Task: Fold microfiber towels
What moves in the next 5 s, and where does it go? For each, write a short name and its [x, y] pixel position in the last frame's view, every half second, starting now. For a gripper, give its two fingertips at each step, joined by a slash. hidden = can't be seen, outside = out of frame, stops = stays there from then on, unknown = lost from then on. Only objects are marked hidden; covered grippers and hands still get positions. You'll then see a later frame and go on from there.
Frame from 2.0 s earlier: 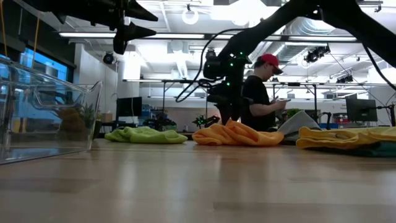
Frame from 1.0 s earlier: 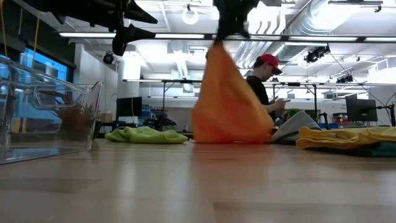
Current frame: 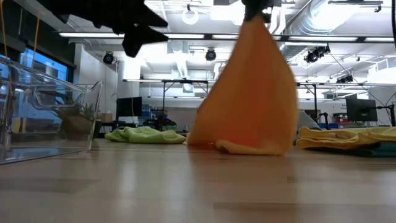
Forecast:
orange microfiber towel: [251, 99] [254, 108] [255, 113] [255, 113] [254, 119] [252, 144] stops
robot's left gripper: [169, 39]/[168, 27] [183, 90]/[187, 83] [210, 120]/[216, 118] [205, 132]/[211, 131] [209, 133]/[209, 133] [198, 140]/[198, 140] [202, 103]/[202, 103] [208, 121]/[208, 121] [208, 130]/[214, 127] [206, 134]/[213, 132] [199, 136]/[205, 133]
robot's right gripper: [250, 22]/[250, 22] [241, 56]/[241, 56] [251, 48]/[251, 48] [244, 46]/[244, 46] [232, 54]/[232, 57] [248, 58]/[250, 65] [277, 42]/[281, 49] [291, 50]/[295, 67] [293, 54]/[296, 70] [292, 54]/[296, 70] [288, 55]/[294, 70]

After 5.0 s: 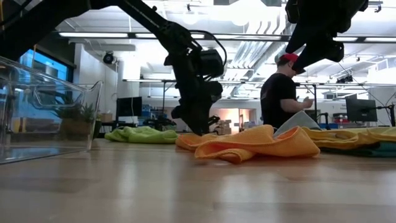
orange microfiber towel: [251, 144] [249, 144] [249, 144] [241, 140] [236, 137] [244, 135] [239, 128] [237, 127] [235, 126] [232, 125] [228, 123]
robot's left gripper: [199, 136]/[205, 133] [185, 139]/[190, 137] [189, 139]/[190, 138] [192, 120]/[192, 120] [180, 80]/[180, 80] [184, 48]/[184, 48] [204, 22]/[204, 22] [219, 0]/[219, 0] [202, 35]/[202, 35] [260, 45]/[260, 45] [217, 135]/[217, 135]
robot's right gripper: [288, 55]/[294, 70] [284, 55]/[291, 70] [284, 55]/[291, 70] [276, 55]/[285, 68] [269, 90]/[281, 99] [250, 98]/[260, 108] [237, 120]/[249, 132] [240, 72]/[248, 85] [259, 42]/[266, 56] [259, 53]/[267, 66] [246, 89]/[256, 105]

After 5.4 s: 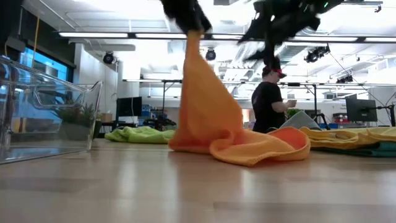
orange microfiber towel: [225, 121] [196, 88] [177, 66] [194, 84] [181, 99] [167, 115] [161, 122] [162, 122] [167, 121] [186, 109] [208, 95]
robot's left gripper: [198, 33]/[198, 33] outside outside outside outside [142, 30]/[142, 30] [128, 39]/[128, 39] [131, 38]/[131, 38] [133, 39]/[133, 39] [151, 34]/[151, 34] [166, 28]/[166, 28]
robot's right gripper: [238, 45]/[242, 61] [250, 5]/[251, 25] [239, 41]/[244, 53] [231, 72]/[237, 75] [229, 79]/[229, 84] [229, 114]/[227, 117] [215, 125]/[215, 128] [215, 139]/[212, 142] [223, 139]/[223, 139] [246, 88]/[246, 88] [264, 55]/[264, 55]

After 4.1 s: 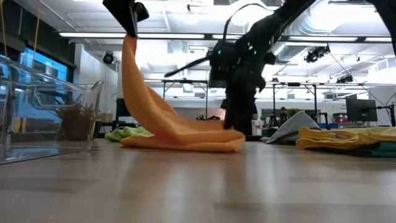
orange microfiber towel: [168, 121] [191, 106] [213, 92] [215, 87] [220, 87] [218, 101] [212, 110] [213, 113] [213, 123] [214, 131] [215, 136]
clear plastic bin: [46, 113] [46, 113] [46, 113] [46, 113] [46, 113] [46, 113] [46, 113] [34, 112] stops
robot's left gripper: [134, 38]/[134, 38] [157, 33]/[157, 33] [166, 28]/[166, 28] [160, 35]/[160, 35] [161, 44]/[161, 44] [145, 65]/[145, 65] [100, 86]/[100, 86] [104, 80]/[104, 80] [124, 90]/[124, 90] [127, 108]/[127, 108] [122, 117]/[122, 117]
robot's right gripper: [226, 129]/[226, 130] [250, 77]/[250, 77] [266, 52]/[266, 52] [269, 51]/[269, 51] [270, 43]/[270, 43] [279, 70]/[279, 70] [302, 78]/[302, 78] [307, 80]/[307, 80] [286, 105]/[286, 105] [286, 119]/[286, 119] [288, 120]/[290, 121]

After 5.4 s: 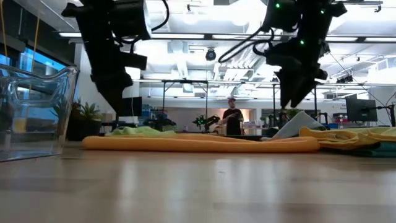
orange microfiber towel: [202, 144] [202, 144] [202, 144] [204, 144] [206, 145] [200, 145] [189, 145] [177, 144] [165, 144] [161, 144] [160, 144]
robot's left gripper: [118, 112]/[119, 114] [131, 100]/[133, 101] [138, 123]/[138, 123] [131, 150]/[131, 150] [131, 149]/[131, 149] [124, 132]/[124, 132] [134, 111]/[134, 111] [112, 144]/[112, 144] [88, 146]/[88, 146] [92, 135]/[92, 135] [94, 134]/[94, 134]
robot's right gripper: [284, 107]/[293, 108] [267, 111]/[272, 113] [261, 140]/[262, 140] [276, 146]/[276, 146] [281, 139]/[281, 139] [268, 117]/[268, 117] [279, 124]/[279, 124] [281, 123]/[281, 123] [282, 123]/[282, 123] [275, 122]/[275, 122] [261, 121]/[274, 129]

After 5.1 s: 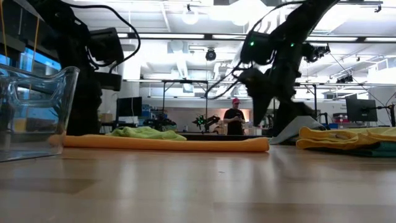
orange microfiber towel: [160, 144] [160, 144] [161, 144] [161, 144] [169, 144] [191, 142] [195, 138] [191, 134] [177, 131] stops
robot's left gripper: [96, 133]/[96, 133] [100, 132]/[100, 132] [103, 131]/[103, 131] [105, 130]/[105, 130] [112, 125]/[112, 125] [138, 99]/[138, 99] [156, 73]/[156, 73] [156, 73]/[156, 73] [146, 68]/[146, 68] [126, 102]/[126, 102] [112, 128]/[112, 128]
robot's right gripper: [257, 127]/[274, 137] [244, 145]/[264, 153] [256, 154]/[260, 155] [251, 153]/[253, 154] [267, 148]/[267, 148] [274, 129]/[274, 129] [252, 113]/[252, 113] [231, 105]/[231, 105] [205, 97]/[205, 97] [199, 89]/[199, 89] [201, 91]/[201, 91]

